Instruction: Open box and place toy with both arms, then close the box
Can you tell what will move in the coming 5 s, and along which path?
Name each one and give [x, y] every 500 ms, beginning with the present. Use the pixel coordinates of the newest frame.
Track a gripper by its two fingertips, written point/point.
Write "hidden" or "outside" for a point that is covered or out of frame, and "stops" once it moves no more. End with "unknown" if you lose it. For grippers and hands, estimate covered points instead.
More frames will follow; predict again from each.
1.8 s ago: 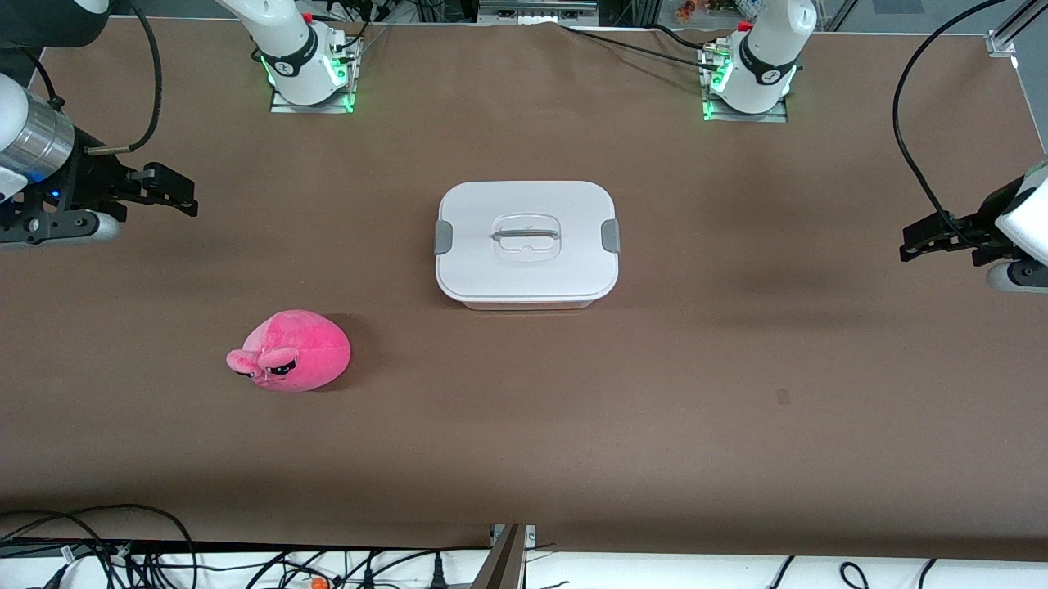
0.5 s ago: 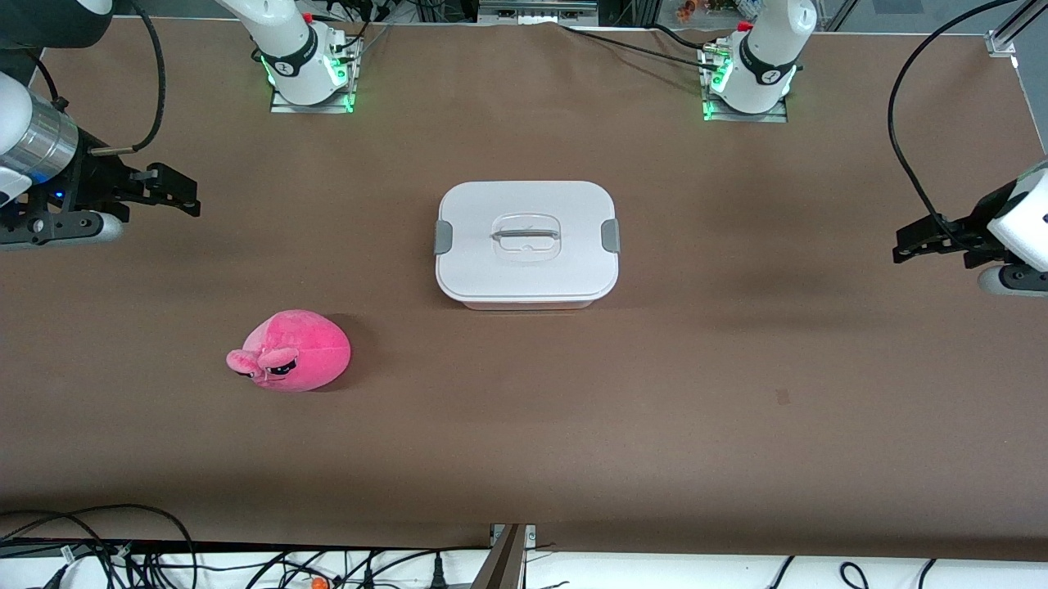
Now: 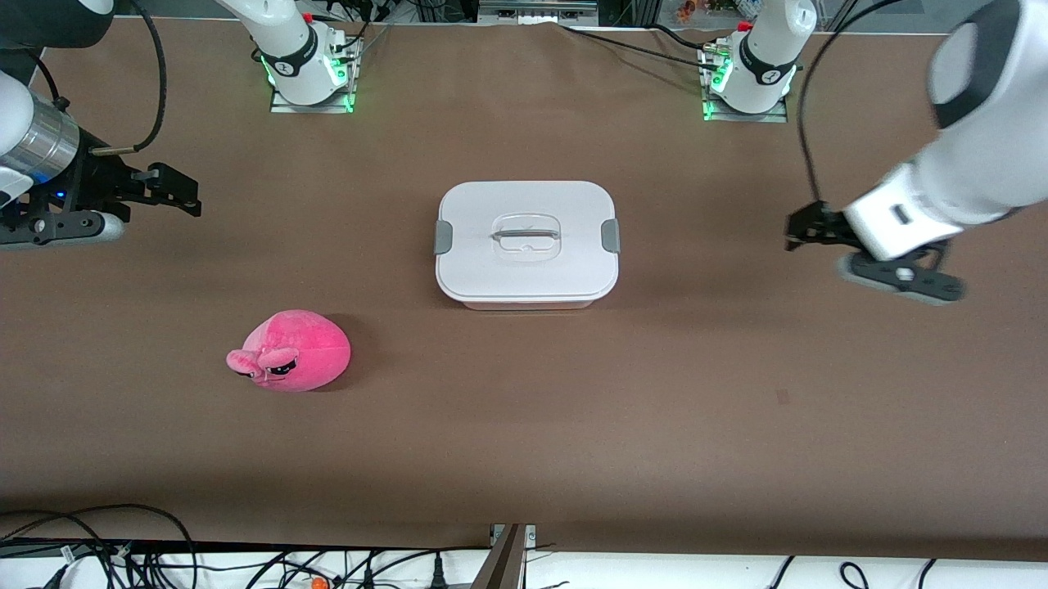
white box lid with grey clips: [527, 240] [527, 240] [527, 240] [527, 240] [527, 240] [527, 240] [527, 238] [536, 232] [600, 234] [745, 263] [872, 275]
robot's left gripper: [786, 244]/[849, 262] [629, 203]/[677, 237] [536, 201]/[567, 243] [527, 215]/[541, 261] [525, 209]/[531, 252] [527, 208]/[532, 249] [528, 222]/[529, 232] [530, 224]/[531, 227] [584, 219]/[585, 223] [753, 256]/[754, 260] [890, 273]/[890, 278]

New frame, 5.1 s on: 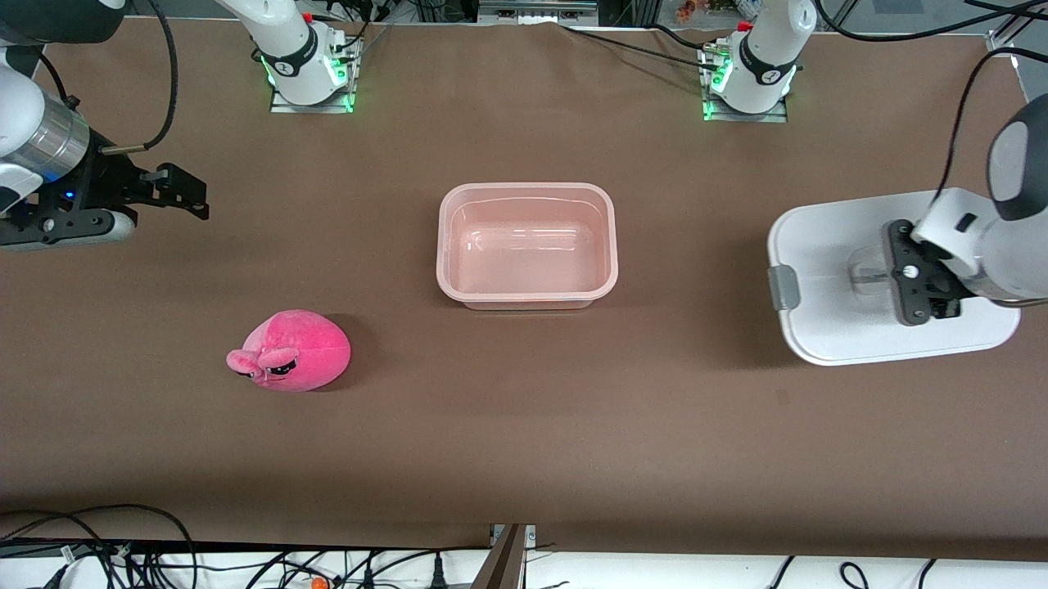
white box lid with grey clips: [892, 276] [940, 286] stops
pink plush toy: [293, 350] [293, 350] [293, 350] [293, 350] [294, 351] [303, 343] [369, 297] [443, 264] [476, 245] [497, 247] [517, 251]
robot's left gripper: [908, 274]/[909, 278] [959, 284]/[960, 288] [961, 284]/[962, 289] [959, 285]/[960, 289] stops
robot's right gripper: [138, 220]/[203, 213] [158, 260]/[219, 256] [230, 316]/[281, 310] [243, 333]/[290, 328] [270, 342]/[284, 341] [278, 336]/[281, 335] [343, 286]/[345, 283] [445, 232]/[446, 229] [477, 220]/[477, 216] [492, 233]/[492, 230] [518, 262]/[523, 238]

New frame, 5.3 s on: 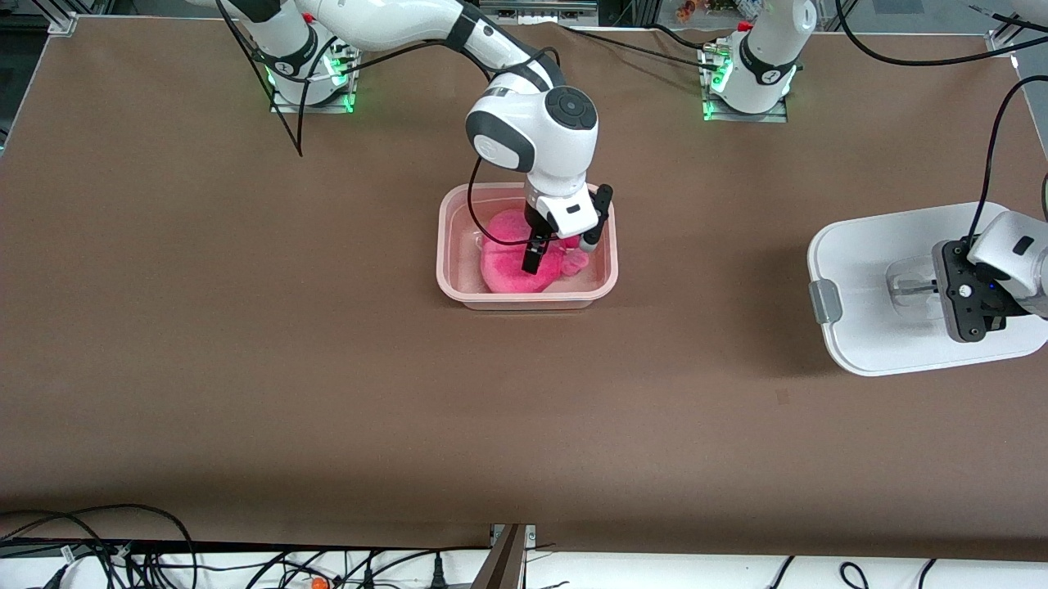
white box lid with grey clips: [933, 288] [832, 280] [684, 263] [569, 244] [527, 235] [524, 231] [525, 232] [525, 234] stops
robot's left gripper: [951, 286]/[952, 291] [886, 289]/[886, 294] [686, 256]/[685, 261] [565, 235]/[565, 238] [529, 227]/[529, 230] [525, 225]/[525, 229] [528, 229]/[528, 233] [528, 231]/[528, 234] [528, 233]/[528, 236] [528, 238]/[528, 242] [528, 240]/[530, 266]
robot's right gripper: [530, 271]/[543, 234] [407, 330]/[453, 293] [267, 265]/[332, 244] [143, 196]/[212, 191] [130, 193]/[196, 190] [123, 197]/[191, 195] [124, 201]/[191, 199] stops

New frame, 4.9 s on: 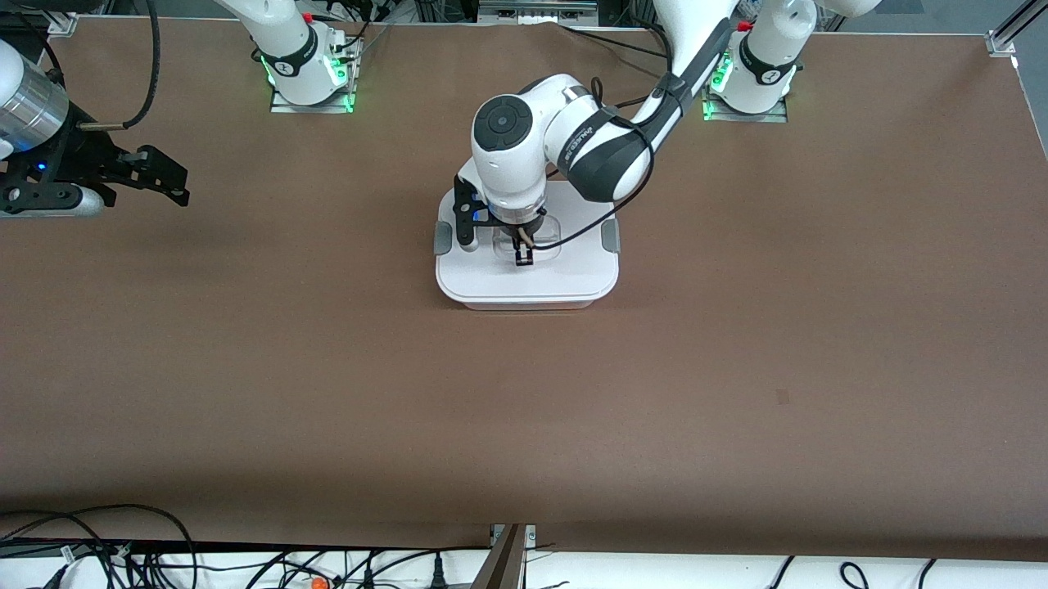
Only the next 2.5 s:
robot's left gripper: [526, 240]/[528, 263] [599, 274]/[620, 322] [734, 330]/[781, 379] [871, 331]/[946, 375] [922, 293]/[1000, 310] [904, 253]/[978, 264]

